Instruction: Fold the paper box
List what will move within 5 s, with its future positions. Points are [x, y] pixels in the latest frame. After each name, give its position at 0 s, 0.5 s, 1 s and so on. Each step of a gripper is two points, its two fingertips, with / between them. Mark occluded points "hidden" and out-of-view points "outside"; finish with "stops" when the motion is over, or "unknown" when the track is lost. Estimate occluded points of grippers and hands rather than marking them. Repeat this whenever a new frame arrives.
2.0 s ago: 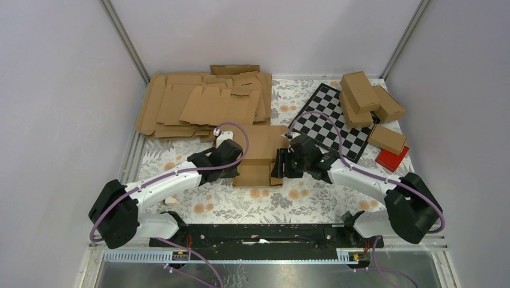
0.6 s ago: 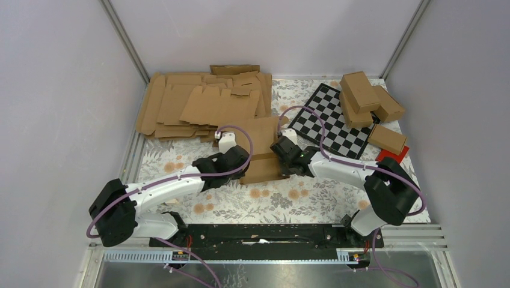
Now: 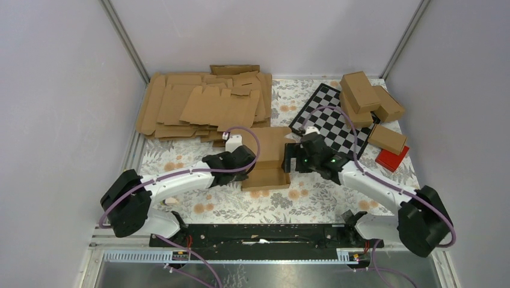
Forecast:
brown cardboard box: [265, 158] [265, 157] [265, 157] [268, 157] [275, 149] [282, 141] [283, 142] [284, 144] [283, 143] [283, 139] [282, 135]
robot's left gripper: [239, 173]/[242, 173] [233, 163]/[252, 163] [227, 150]/[241, 146] [239, 147]/[239, 147] [251, 139]/[251, 139] [258, 135]/[259, 135] [261, 134]/[261, 134] [262, 136]/[262, 136] [261, 137]/[261, 137] [260, 136]/[260, 136] [250, 134]/[265, 138]
robot's right gripper: [283, 166]/[303, 165] [289, 148]/[306, 151] [285, 139]/[298, 140] [286, 142]/[286, 142] [300, 137]/[300, 137] [308, 131]/[308, 131] [306, 141]/[311, 141] [295, 141]/[309, 140] [303, 139]/[314, 139] [307, 135]/[307, 135] [308, 133]/[308, 133]

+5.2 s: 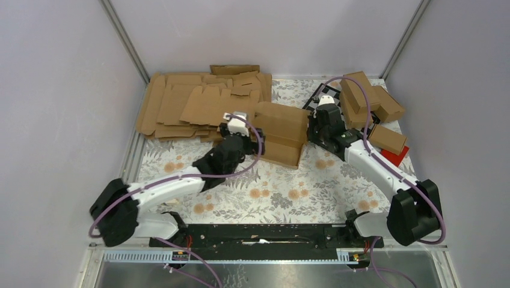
brown cardboard box: [281, 134] [282, 135] [282, 137] [283, 139] [287, 140] [291, 142] [295, 150] [296, 155] [293, 155] [290, 161] [291, 167]
robot's left gripper: [240, 131]/[263, 135] [232, 134]/[254, 134] [244, 127]/[263, 129] [245, 122]/[261, 126] [259, 125]/[259, 125] [266, 135]/[266, 135] [270, 149]/[270, 149] [274, 141]/[274, 141] [267, 153]/[267, 153] [267, 155]/[267, 155] [268, 158]/[268, 158]
robot's right gripper: [308, 132]/[308, 132] [307, 136]/[307, 136] [306, 136]/[306, 136] [306, 136]/[306, 136] [306, 136]/[306, 136] [316, 135]/[316, 135] [317, 147]/[317, 147] [318, 149]/[318, 149] [316, 153]/[316, 153] [308, 153]/[329, 155] [295, 144]/[314, 139]

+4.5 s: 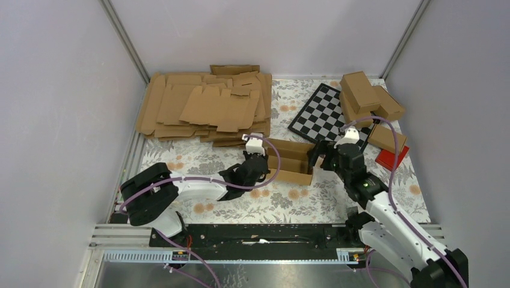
brown cardboard box: [289, 162] [291, 167] [288, 174] [287, 177] [287, 176] [287, 176] [295, 177] [298, 177] [301, 176] [298, 174] [285, 173]
robot's left gripper: [267, 155]/[267, 155] [268, 158]/[268, 158] [266, 163]/[266, 163] [260, 164]/[271, 168] [262, 176]/[263, 176] [266, 191]/[266, 191] [282, 180]/[282, 180] [287, 180]/[287, 180] [287, 177]/[287, 177] [269, 164]/[269, 164] [254, 162]/[254, 162]
robot's right gripper: [308, 152]/[329, 154] [294, 144]/[313, 139] [287, 164]/[298, 158] [287, 173]/[293, 169] [290, 171]/[295, 168] [288, 172]/[295, 168] [284, 183]/[298, 176] [291, 181]/[303, 177] [297, 178]/[311, 175] [303, 175]/[307, 174] [289, 175]/[290, 175]

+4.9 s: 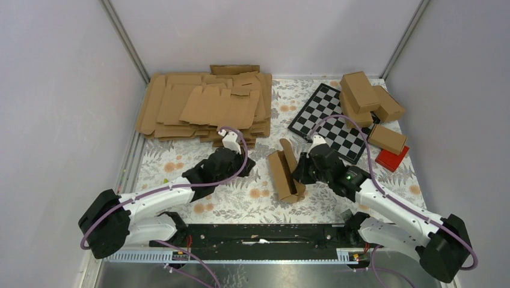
brown cardboard box: [286, 173] [280, 173] [280, 173] [284, 174] [291, 176] [293, 177] [289, 178] [288, 180] [287, 182] stops
robot's left gripper: [254, 162]/[255, 162] [252, 169]/[257, 170] [259, 171]/[269, 173] [269, 171]/[277, 172] [277, 173]/[282, 174] [284, 175]/[289, 176] [274, 170]/[278, 171] [251, 169]/[257, 169] [249, 174]/[256, 174] [258, 180]/[264, 180] [273, 192]/[276, 191]
robot's right gripper: [292, 175]/[293, 175] [281, 177]/[284, 176] [283, 181]/[289, 180] [280, 182]/[294, 180] [285, 184]/[293, 183] [292, 184]/[295, 184] [285, 182]/[289, 182] [277, 184]/[293, 185] [275, 178]/[291, 177] [287, 178]/[307, 177] [288, 191]/[302, 190]

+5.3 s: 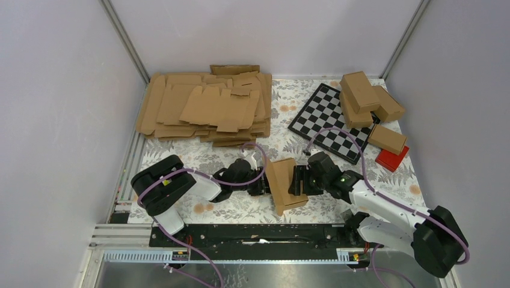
brown cardboard box: [286, 185] [283, 181] [282, 180] [284, 180] [284, 180] [284, 179] [287, 175] [291, 167] [301, 166] [299, 167] [290, 170]
robot's left gripper: [274, 191]/[277, 191] [273, 191]/[277, 190] [273, 191]/[277, 190] [271, 188]/[275, 187] [270, 188]/[274, 188] [269, 188]/[273, 188] [268, 187]/[272, 186] [261, 186]/[263, 185] [276, 186]/[277, 186] [290, 178]/[291, 178] [276, 188]/[277, 188]
robot's right gripper: [289, 191]/[302, 190] [292, 183]/[299, 185] [290, 186]/[302, 187] [296, 180]/[307, 182] [301, 182]/[306, 182] [301, 182]/[303, 182] [303, 177]/[303, 177] [307, 175]/[307, 175] [310, 182]/[310, 182] [305, 183]/[305, 183] [290, 188]/[290, 188]

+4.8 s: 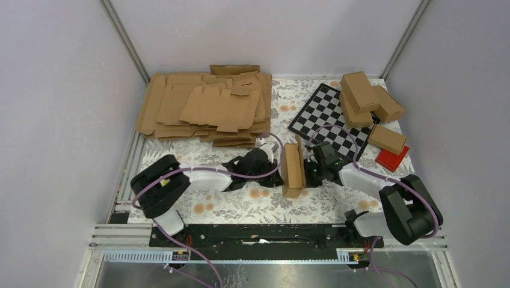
brown cardboard box: [293, 169] [282, 173] [277, 175] [292, 181] [294, 180] [294, 180] [293, 180] [291, 180] [298, 180] [304, 181] [299, 181]
robot's left gripper: [283, 182]/[284, 183] [269, 192]/[271, 192] [258, 174]/[261, 174] [261, 169]/[268, 169] [263, 170]/[270, 170] [264, 169]/[270, 170] [262, 169]/[268, 169] [253, 176]/[258, 176] [247, 183]/[256, 183] [275, 160]/[294, 163] [270, 167]/[287, 168]
robot's right gripper: [297, 186]/[297, 186] [288, 184]/[290, 184] [287, 167]/[305, 165] [279, 172]/[298, 171] [307, 161]/[326, 166] [311, 172]/[324, 179] [302, 172]/[312, 179] [297, 169]/[309, 177] [310, 165]/[327, 174] [293, 175]/[309, 179] [311, 159]/[330, 164]

